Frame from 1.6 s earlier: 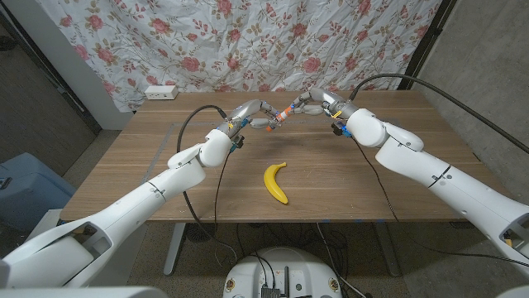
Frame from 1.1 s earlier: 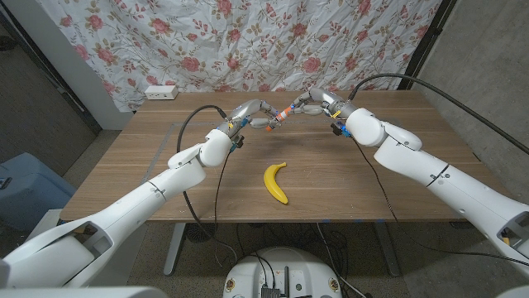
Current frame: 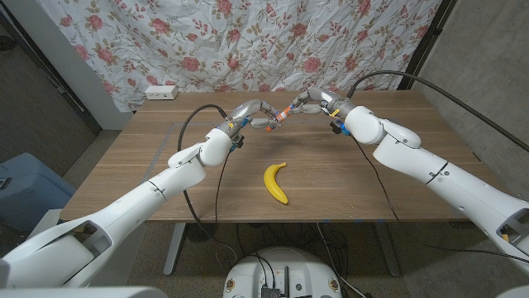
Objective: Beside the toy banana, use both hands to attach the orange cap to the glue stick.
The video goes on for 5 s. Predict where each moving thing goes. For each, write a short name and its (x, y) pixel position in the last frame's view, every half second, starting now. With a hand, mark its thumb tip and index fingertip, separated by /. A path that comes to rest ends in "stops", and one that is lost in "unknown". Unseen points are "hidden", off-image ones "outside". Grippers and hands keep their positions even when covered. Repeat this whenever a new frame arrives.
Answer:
right robot hand: (291, 112)/(290, 107) (290, 113)/(289, 108) (289, 114)/(289, 108) (288, 115)/(288, 109) (287, 116)/(288, 109) (286, 116)/(287, 108) (285, 117)/(287, 108) (285, 117)/(286, 106) (286, 114)/(287, 103) (287, 108)/(289, 97) (290, 103)/(293, 94)

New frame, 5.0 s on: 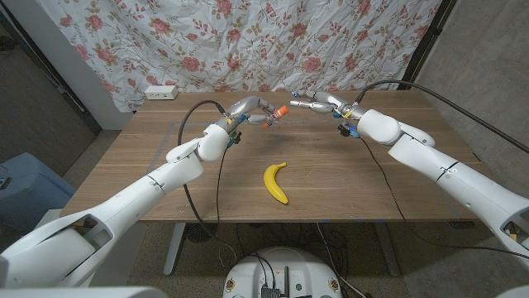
right robot hand: (290, 103)/(293, 94) (293, 102)/(295, 93) (295, 102)/(297, 93) (296, 103)/(297, 94) (293, 106)/(293, 97) (288, 108)/(289, 99) (286, 109)/(287, 101) (283, 110)/(284, 103) stops

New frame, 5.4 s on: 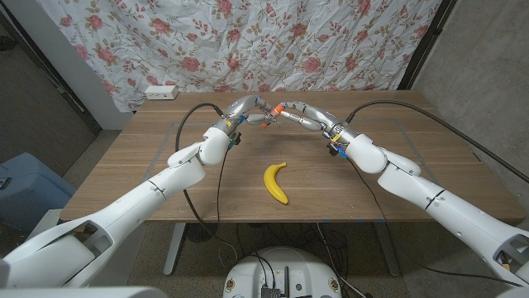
glue stick: (271, 118) (271, 117) (271, 117) (271, 117) (270, 117) (267, 119) (263, 122) (259, 124) (253, 124) (248, 126) (246, 128)
orange cap: (279, 109) (278, 108) (278, 109) (278, 109) (278, 110) (275, 112) (272, 115) (267, 117) (262, 119) (257, 121) (255, 125)
left robot hand: (269, 118)/(272, 113) (269, 118)/(272, 113) (269, 118)/(272, 113) (269, 118)/(272, 113) (267, 119)/(271, 113) (265, 120)/(269, 115) (261, 122)/(265, 117) (257, 124)/(260, 119) (250, 124)/(254, 120) (247, 125)/(249, 121) (244, 127)/(246, 123)
right robot hand: (280, 113)/(282, 104) (280, 112)/(281, 104) (282, 111)/(282, 104) (283, 111)/(283, 104) (286, 108)/(286, 103) (292, 104)/(291, 101) (299, 100)/(297, 97) (308, 99)/(305, 95) (317, 100)/(314, 93) (322, 104)/(319, 92) (328, 107)/(326, 91)

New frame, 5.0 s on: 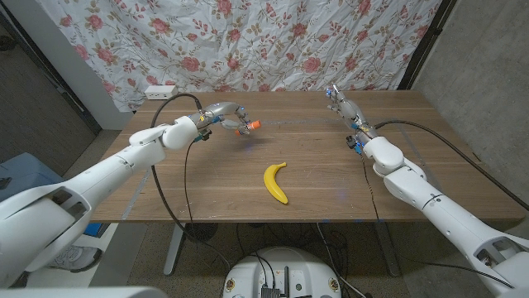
glue stick: (246, 128) (246, 131) (245, 135) (245, 138) stops
orange cap: (255, 125) (255, 128) (254, 133) (254, 138) stops
left robot hand: (244, 127)/(246, 123) (245, 131)/(247, 125) (244, 136)/(246, 129) (244, 142)/(246, 133) (243, 145)/(246, 136) (242, 146)/(245, 137) (241, 146)/(244, 137) (240, 147)/(245, 135) (240, 149)/(248, 132) (242, 147)/(248, 128) (245, 143)/(246, 124)
right robot hand: (328, 107)/(326, 91) (333, 111)/(334, 96) (336, 115)/(337, 100) (336, 118)/(339, 103) stops

